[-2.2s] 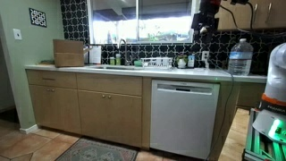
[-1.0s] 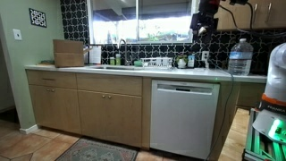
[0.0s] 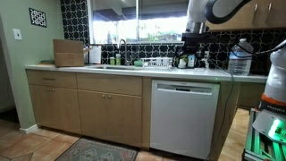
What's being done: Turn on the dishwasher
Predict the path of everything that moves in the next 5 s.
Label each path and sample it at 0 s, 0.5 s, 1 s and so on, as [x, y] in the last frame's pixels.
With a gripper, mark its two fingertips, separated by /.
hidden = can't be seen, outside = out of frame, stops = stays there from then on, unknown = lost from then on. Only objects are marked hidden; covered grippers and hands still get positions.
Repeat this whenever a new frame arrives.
gripper: [195, 65]/[179, 64] [194, 72]/[180, 69] [189, 75]/[177, 73] [188, 75]/[176, 73] [187, 75]/[175, 72] [185, 76]/[173, 74] [177, 79]/[172, 78] [169, 87]/[169, 87] [164, 89]/[164, 89] [164, 89]/[164, 89] [164, 86]/[164, 86]

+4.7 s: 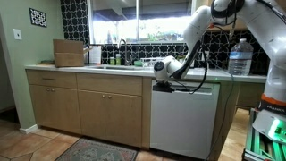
gripper: [164, 88]/[164, 88] [164, 87]/[164, 87] [161, 88]/[161, 88] [160, 89]/[160, 89] [160, 89]/[160, 89] [160, 89]/[160, 89] [160, 89]/[160, 89] [160, 89]/[159, 89] [162, 90]/[162, 90] [165, 88]/[165, 88] [169, 83]/[164, 83]

